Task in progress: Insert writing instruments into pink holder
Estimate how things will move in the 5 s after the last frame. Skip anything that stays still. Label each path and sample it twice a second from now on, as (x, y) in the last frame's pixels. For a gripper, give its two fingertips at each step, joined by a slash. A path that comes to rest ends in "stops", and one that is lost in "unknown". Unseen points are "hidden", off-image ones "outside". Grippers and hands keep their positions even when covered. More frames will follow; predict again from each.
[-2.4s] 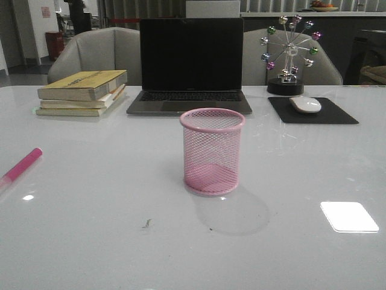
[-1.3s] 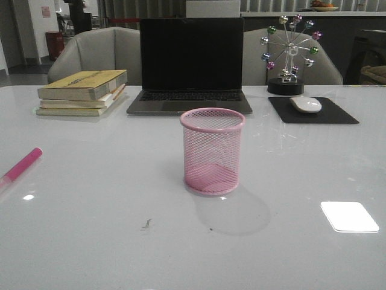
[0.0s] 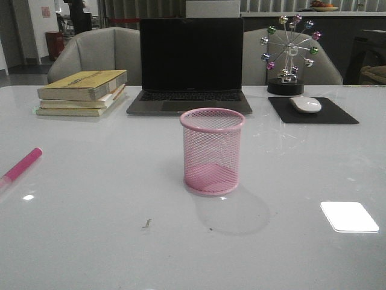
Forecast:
green marker: hidden hidden hidden hidden hidden hidden hidden (382, 90) (262, 80) (207, 111) (209, 140)
robot's right gripper: outside outside outside outside outside outside outside (370, 82)/outside outside (188, 93)/(208, 90) (201, 61)/(232, 58)

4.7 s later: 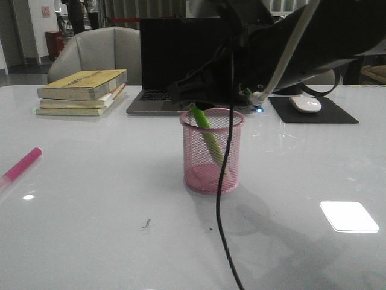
pink marker: (18, 170) (18, 170) (18, 170) (18, 170) (18, 170) (18, 170) (18, 170) (14, 172) (17, 141) (74, 80) (181, 45)
robot's left gripper: outside outside outside outside outside (9, 147)/(39, 149) (16, 158)/(46, 160) (24, 160)/(36, 161) (19, 127)/(31, 128) (76, 37)/(89, 37) outside
robot's right gripper: (186, 101)/(213, 96) (243, 25)/(277, 24) outside outside stops

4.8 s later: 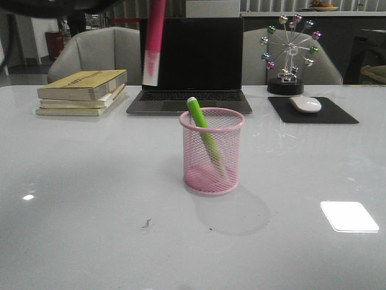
pink marker: (155, 36) (203, 65) (217, 109) (220, 136) (222, 140) stops
robot's left gripper: outside (208, 25)/(221, 24) (213, 64)/(227, 64) (206, 56)/(234, 57) outside outside outside stops

